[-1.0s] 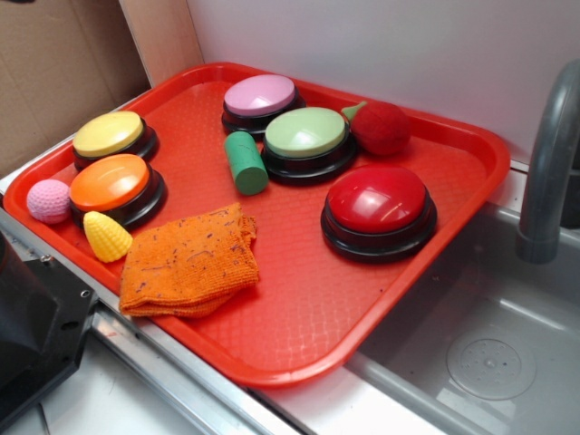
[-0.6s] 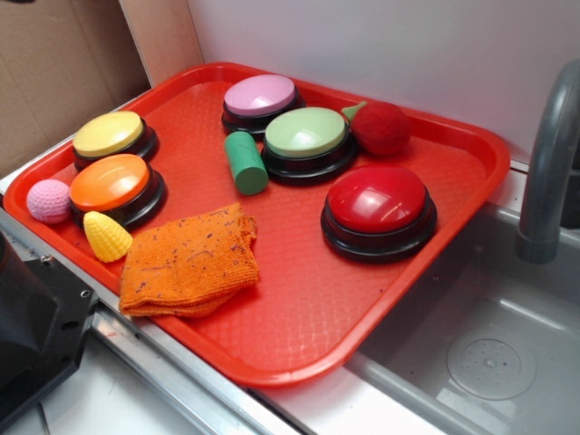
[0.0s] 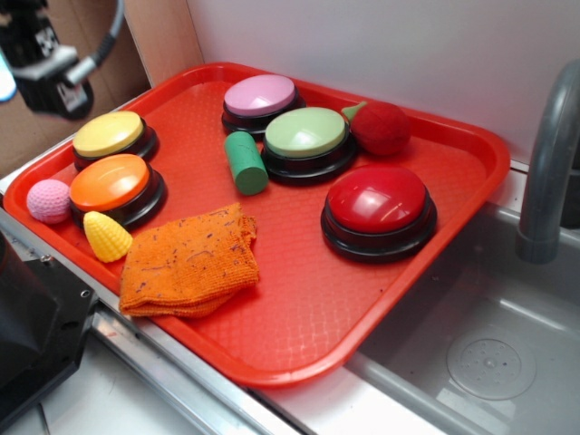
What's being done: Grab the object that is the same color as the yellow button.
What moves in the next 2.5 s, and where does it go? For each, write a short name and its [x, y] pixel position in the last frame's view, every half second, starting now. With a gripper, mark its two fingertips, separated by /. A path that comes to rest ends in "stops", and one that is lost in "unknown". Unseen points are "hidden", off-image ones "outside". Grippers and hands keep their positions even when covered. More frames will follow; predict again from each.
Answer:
yellow toy corn: [107, 237] [107, 237] [107, 237] [107, 237] [109, 237] [110, 200]
robot's right gripper: [15, 99]/[74, 111] [34, 160]/[96, 169] [70, 196]/[133, 202] [84, 220]/[145, 227] [91, 231]/[136, 234] [97, 211]/[137, 211]

